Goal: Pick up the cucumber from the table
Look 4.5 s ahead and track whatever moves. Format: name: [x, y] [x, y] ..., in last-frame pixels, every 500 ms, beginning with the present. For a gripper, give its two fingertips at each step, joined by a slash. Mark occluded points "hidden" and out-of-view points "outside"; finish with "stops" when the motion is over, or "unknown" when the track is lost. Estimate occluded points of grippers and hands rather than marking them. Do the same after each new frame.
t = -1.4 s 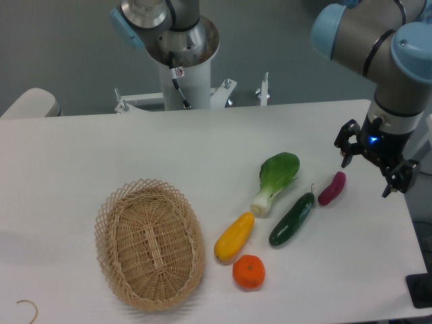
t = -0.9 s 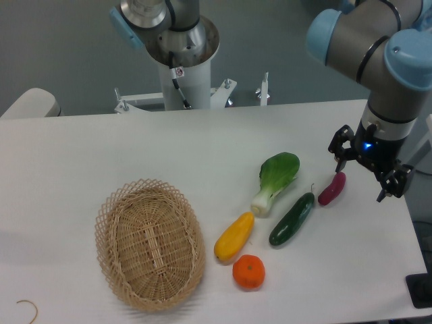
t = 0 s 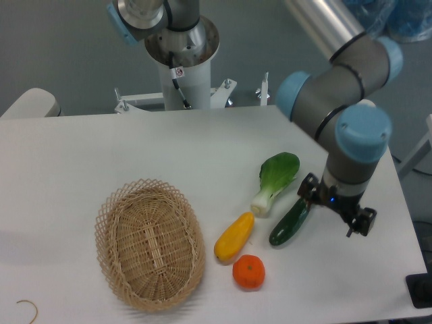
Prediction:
dark green cucumber: [292, 219] [292, 219] [292, 219] [292, 219] [292, 219] [296, 223] [293, 221] [287, 218] [266, 216] [237, 219]
gripper: [350, 232]/[313, 208] [335, 238]/[298, 223] [329, 235]/[294, 220] [317, 228]/[284, 212] [312, 229]/[280, 214] [300, 225]/[293, 222] [308, 229]/[302, 226] [296, 220]/[289, 216] [275, 215]/[267, 211] [240, 220]/[232, 217]

